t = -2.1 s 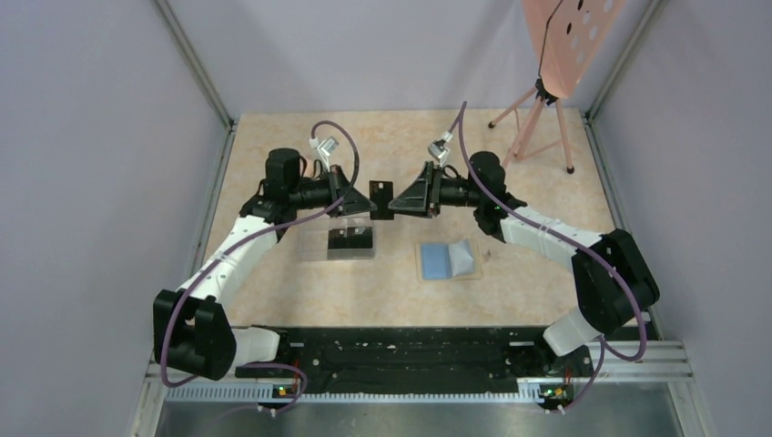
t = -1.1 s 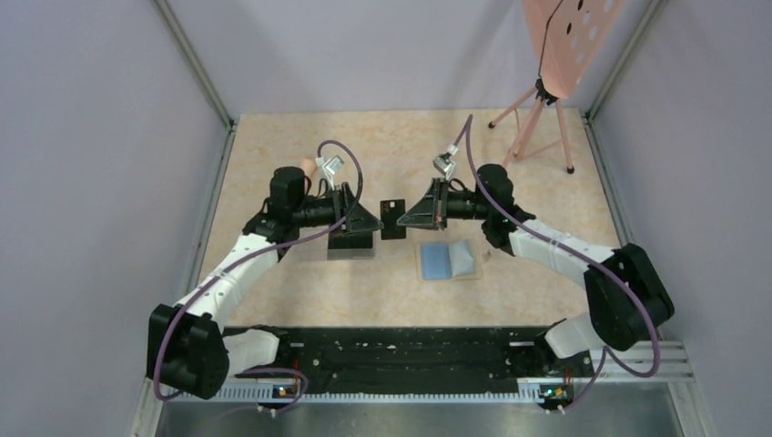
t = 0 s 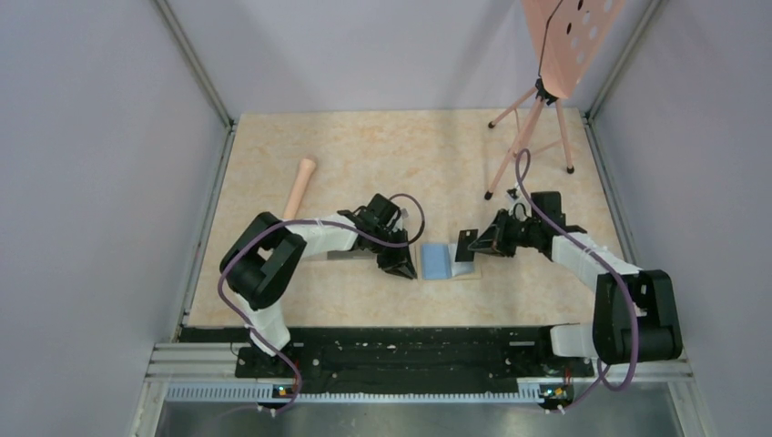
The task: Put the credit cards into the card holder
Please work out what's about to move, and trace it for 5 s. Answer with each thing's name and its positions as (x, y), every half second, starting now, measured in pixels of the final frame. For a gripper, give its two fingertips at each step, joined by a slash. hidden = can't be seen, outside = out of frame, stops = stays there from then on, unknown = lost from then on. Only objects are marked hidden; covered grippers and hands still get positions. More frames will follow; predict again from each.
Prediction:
black credit card: (466, 245) (463, 251) (458, 256) (456, 258) (453, 260) (451, 262) (442, 262) (445, 263) (436, 261) stops
robot's right gripper: (470, 247)/(470, 247) (466, 253)/(467, 253) (461, 257)/(462, 257) (456, 262)/(457, 263) (455, 265)/(455, 265) (452, 265)/(452, 265) (446, 265)/(446, 266) (445, 262)/(455, 266) (439, 265)/(446, 267) stops

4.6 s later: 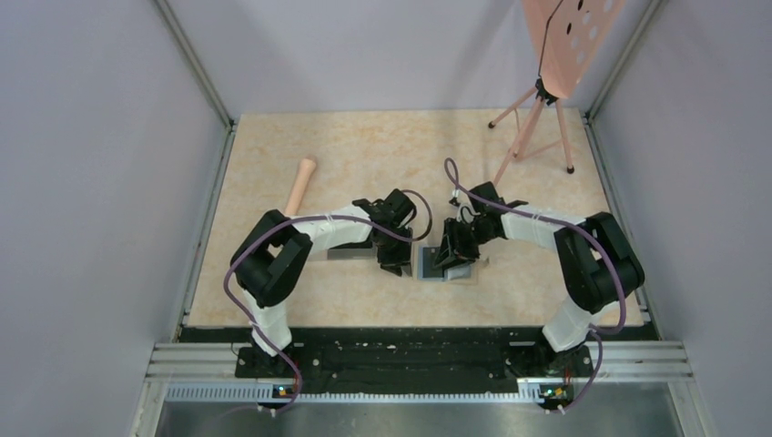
robot's left gripper: (401, 274)/(410, 273) (406, 265)/(420, 263) (414, 265)/(424, 263) (415, 264)/(423, 263) (418, 260)/(425, 259) (418, 263)/(425, 262) (421, 263)/(424, 262) (426, 260)/(428, 259) (428, 258)/(434, 258) (433, 259)/(437, 259) (426, 258)/(426, 258)

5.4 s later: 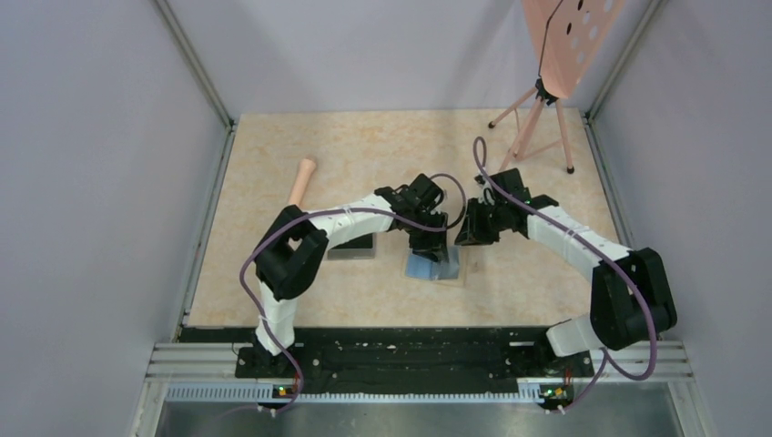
robot's left gripper: (438, 260)/(448, 260) (448, 268)/(461, 267) (403, 216)/(414, 211) (342, 217)/(356, 211) (334, 243)/(347, 239) (345, 243)/(351, 240) (352, 241)/(354, 240) (345, 242)/(350, 240) (347, 243)/(352, 242) (344, 240)/(356, 237) (340, 242)/(352, 239)
robot's right gripper: (457, 242)/(462, 242) (463, 239)/(469, 241) (438, 229)/(447, 231) (392, 218)/(403, 221) (366, 237)/(375, 240) (365, 238)/(370, 239) stops

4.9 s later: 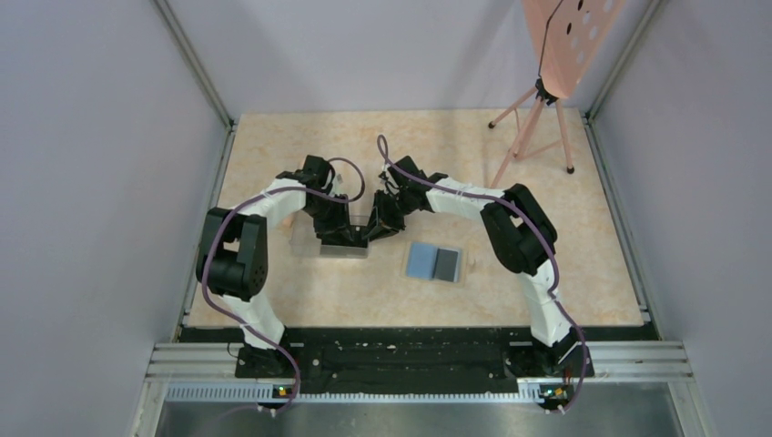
robot's left gripper: (340, 241)/(352, 239) (344, 240)/(353, 238) (351, 241)/(352, 241) (350, 241)/(352, 241) (348, 242)/(350, 242) (351, 242)/(351, 242) (351, 242)/(351, 242) (357, 240)/(357, 240) (349, 237)/(356, 236) (351, 243)/(351, 243) (351, 243)/(351, 243)

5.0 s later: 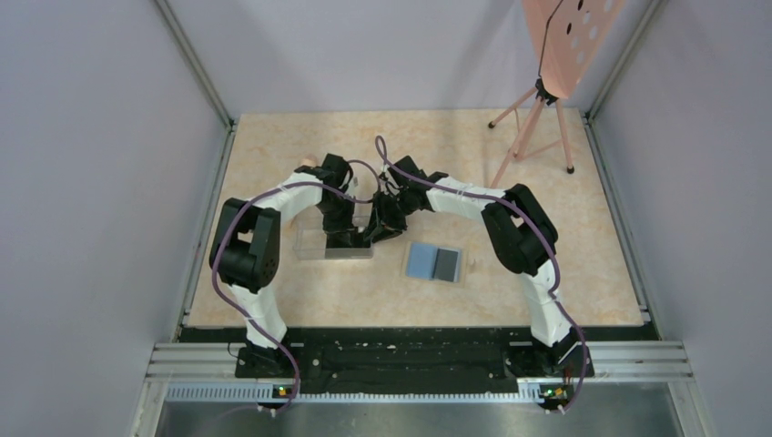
black credit card: (357, 237) (357, 237) (357, 235) (358, 233) (359, 233) (359, 223) (386, 210) (397, 209) (399, 213) (425, 233) (445, 252)
robot's left gripper: (351, 243)/(351, 243) (351, 241)/(351, 241) (352, 239)/(355, 239) (359, 235)/(360, 234) (363, 236)/(363, 236) (357, 227)/(357, 227) (382, 206)/(382, 206) (393, 209)/(393, 209) (391, 214)/(393, 213) (389, 224)/(394, 221) (391, 251)/(395, 250)
robot's right gripper: (365, 240)/(372, 242) (365, 240)/(372, 242) (365, 240)/(372, 242) (366, 240)/(373, 242) (365, 240)/(373, 243) (366, 231)/(384, 235) (398, 213)/(408, 221) (404, 211)/(404, 213) (402, 211)/(402, 211) (429, 231)/(429, 231) (451, 251)/(451, 251)

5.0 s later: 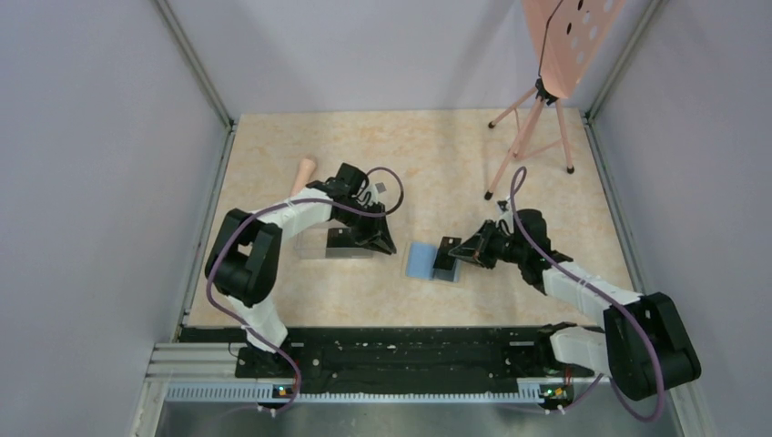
black credit card: (446, 254) (445, 251) (444, 253) (439, 256) (437, 258) (436, 262) (432, 264) stops
robot's left gripper: (392, 252)/(395, 251) (394, 262)/(396, 262) (394, 264)/(396, 264) (394, 264)/(395, 264) (396, 264)/(397, 264) (398, 265)/(398, 265) (398, 266)/(399, 266) (385, 259)/(390, 259) (387, 254)/(391, 254) (393, 266)/(395, 266) (393, 267)/(394, 267)
robot's right gripper: (451, 251)/(451, 251) (449, 248)/(449, 248) (448, 252)/(448, 252) (445, 253)/(445, 253) (438, 255)/(438, 255) (437, 262)/(438, 262) (435, 263)/(435, 264) stops

